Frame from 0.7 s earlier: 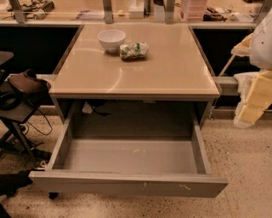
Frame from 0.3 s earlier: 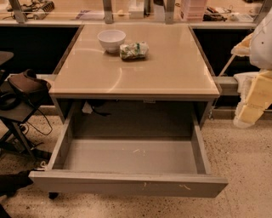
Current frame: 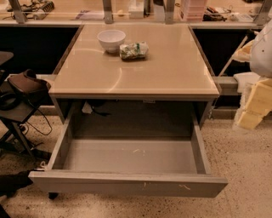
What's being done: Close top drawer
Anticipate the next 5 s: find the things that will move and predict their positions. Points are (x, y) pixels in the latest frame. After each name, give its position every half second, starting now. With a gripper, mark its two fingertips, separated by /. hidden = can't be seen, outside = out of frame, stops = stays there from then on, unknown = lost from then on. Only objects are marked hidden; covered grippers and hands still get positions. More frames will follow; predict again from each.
gray drawer: (131, 147) (131, 147) (131, 147) (131, 147) (131, 147) (131, 147) (131, 147) (132, 145) (132, 141) (131, 134) (132, 130)
robot gripper: (233, 57)/(240, 130) (226, 87)/(225, 169) (222, 121)/(221, 200) (220, 149)/(220, 216) (218, 161)/(216, 216) (205, 197)/(202, 216) (190, 205)/(187, 216) (181, 191)/(177, 216) (181, 181)/(173, 216) (184, 172)/(169, 216) (182, 168)/(166, 216)

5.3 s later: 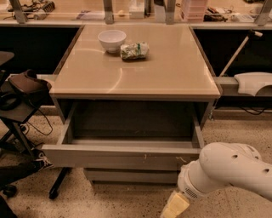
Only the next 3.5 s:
gray drawer: (132, 130) (133, 124) (133, 118) (132, 112) stops
robot gripper: (182, 167)/(165, 216) (176, 150)/(158, 200) (171, 130)/(151, 177) (166, 125)/(147, 171) (160, 112)/(142, 152) (159, 105)/(141, 142) (163, 110)/(143, 148) (166, 113)/(145, 152)

